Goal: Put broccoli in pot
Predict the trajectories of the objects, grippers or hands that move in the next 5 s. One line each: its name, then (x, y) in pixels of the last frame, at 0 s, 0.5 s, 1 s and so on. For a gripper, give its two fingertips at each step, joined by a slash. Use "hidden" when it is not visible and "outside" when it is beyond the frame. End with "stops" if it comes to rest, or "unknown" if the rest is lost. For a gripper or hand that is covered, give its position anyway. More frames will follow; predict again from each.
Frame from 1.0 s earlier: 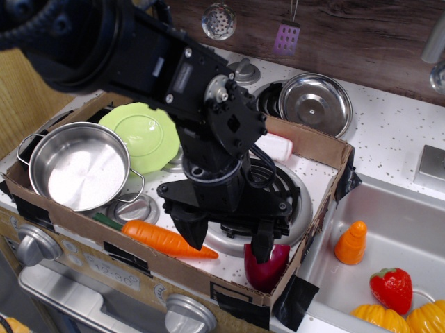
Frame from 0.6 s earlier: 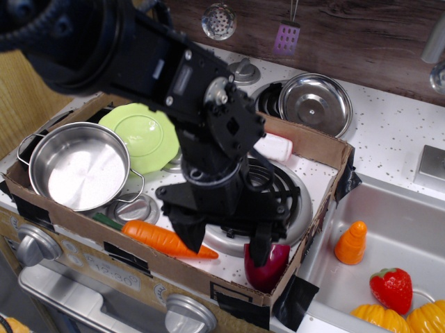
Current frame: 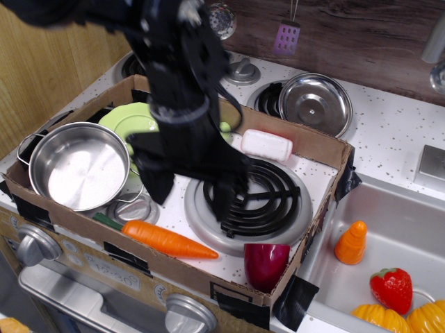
green toy broccoli: (218, 128) (218, 128) (218, 128) (218, 128) (218, 128) (218, 129) (219, 130) (209, 123) (193, 112) (158, 136) (123, 160)
black robot gripper: (159, 203)/(221, 220) (141, 163)/(190, 179) (142, 143)/(186, 159) (145, 126)/(185, 141) (156, 119)/(193, 133) (177, 117)/(212, 131) (197, 132)/(224, 143) (193, 131)/(220, 142) (175, 119)/(204, 132) (135, 130)/(168, 143) (95, 140)/(132, 154)

